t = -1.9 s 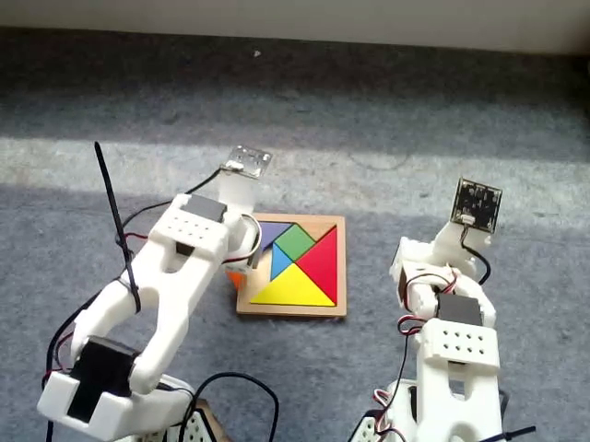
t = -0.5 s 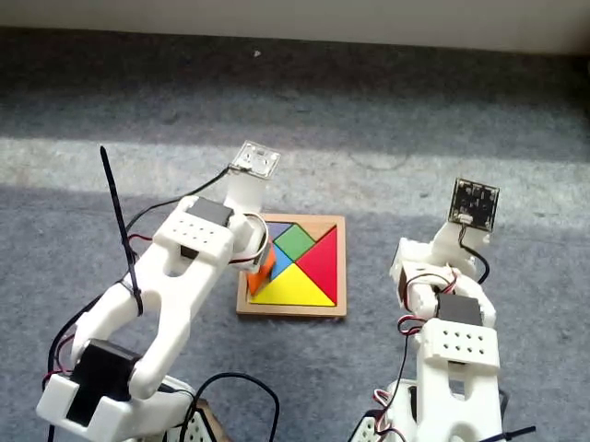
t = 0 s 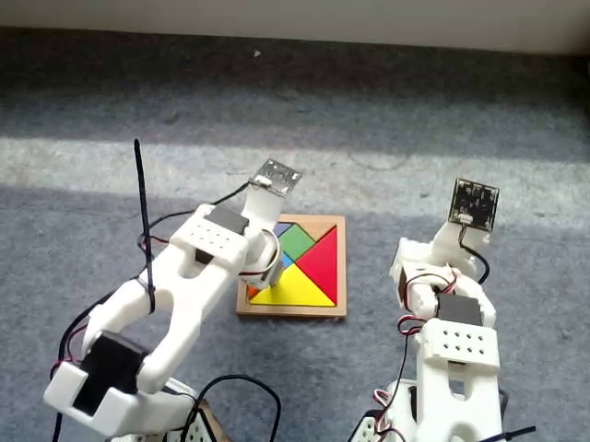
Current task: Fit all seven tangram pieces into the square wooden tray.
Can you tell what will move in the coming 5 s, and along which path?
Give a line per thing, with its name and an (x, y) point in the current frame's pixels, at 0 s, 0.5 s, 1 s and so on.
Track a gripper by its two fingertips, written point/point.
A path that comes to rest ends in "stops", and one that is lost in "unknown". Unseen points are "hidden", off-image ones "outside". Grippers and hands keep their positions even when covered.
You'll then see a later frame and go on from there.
orange parallelogram piece: (261, 273) (259, 267) (259, 266) (259, 265) (259, 264) (247, 259) (231, 257) (230, 257) (231, 258) (236, 254) (235, 252)
left gripper: (252, 275)/(274, 284) (251, 269)/(272, 277) (251, 265)/(273, 273) (252, 262)/(275, 269) (252, 262)/(275, 270) (240, 253)/(263, 260) (221, 247)/(245, 253) (218, 250)/(245, 256) (218, 256)/(250, 262) (232, 259)/(248, 264) (231, 257)/(246, 262)

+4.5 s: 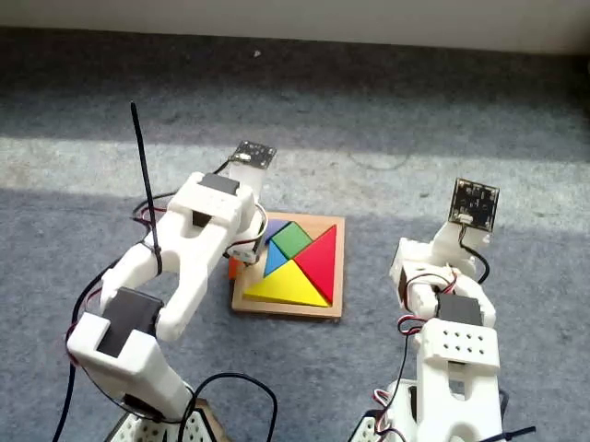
orange parallelogram piece: (236, 254) (235, 252) (234, 250) (229, 248) (223, 246) (216, 245) (216, 247) (236, 254) (239, 255) (243, 257) (251, 255)
large yellow triangle piece: (288, 286) (285, 286) (282, 286) (279, 285) stops
left gripper: (232, 259)/(248, 264) (231, 257)/(246, 262) (229, 255)/(243, 260) (224, 252)/(238, 256) (217, 249)/(230, 253) (210, 246)/(224, 248) (211, 244)/(225, 247) (231, 255)/(245, 260) (236, 257)/(251, 262) (240, 258)/(256, 264) (247, 257)/(263, 264)

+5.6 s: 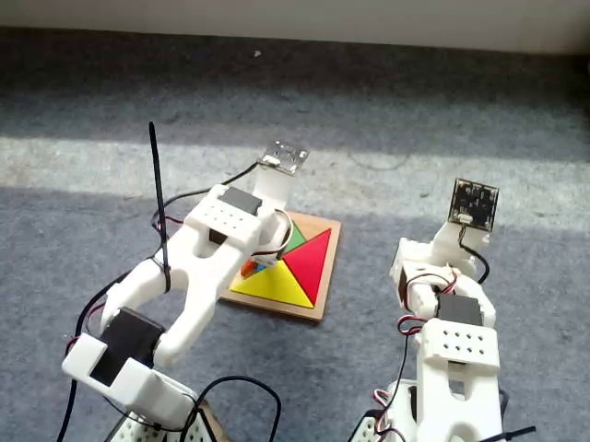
orange parallelogram piece: (255, 253) (248, 252) (248, 254) (248, 255) (247, 256) (242, 258) (231, 260) (221, 262) (216, 263) (214, 260) (206, 260)
left gripper: (251, 257)/(266, 263) (236, 255)/(262, 263) (234, 249)/(261, 257) (233, 248)/(262, 256) (238, 250)/(264, 257) (238, 244)/(260, 250) (222, 238)/(246, 243) (206, 232)/(232, 236) (193, 238)/(223, 242) (182, 255)/(220, 258) (177, 255)/(218, 258)

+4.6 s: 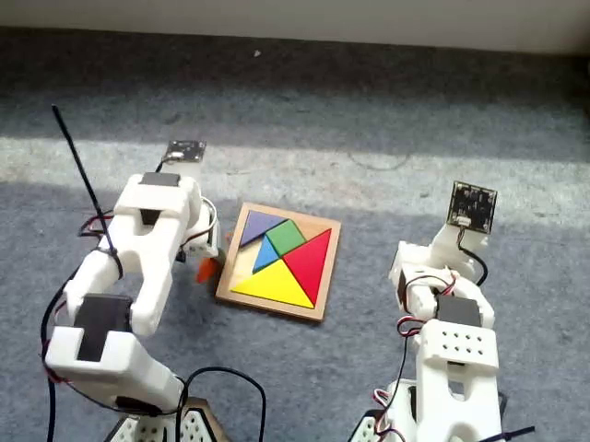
orange parallelogram piece: (213, 257) (204, 261) (199, 263) (196, 261) (197, 254) (218, 261) (237, 264) (245, 262) stops
left gripper: (182, 259)/(221, 262) (176, 254)/(218, 257) (173, 256)/(216, 258) (178, 260)/(212, 263) (185, 257)/(212, 260) (207, 266)/(232, 271) (226, 270)/(250, 276) (228, 268)/(258, 276) (212, 264)/(245, 272) (194, 250)/(226, 255) (189, 234)/(203, 234)

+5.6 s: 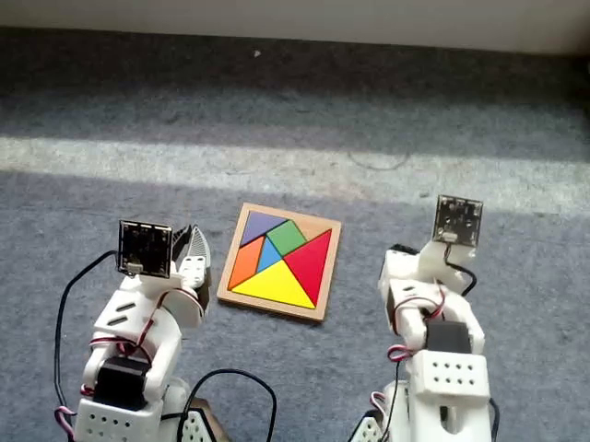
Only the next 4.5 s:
left gripper: (189, 226)/(196, 226) (192, 230)/(198, 231) (173, 243)/(179, 244) (167, 283)/(175, 284) (169, 307)/(177, 308) stops
right gripper: (393, 249)/(399, 246) (387, 244)/(394, 242) (382, 262)/(388, 259) (380, 294)/(387, 292) (380, 313)/(387, 311) stops

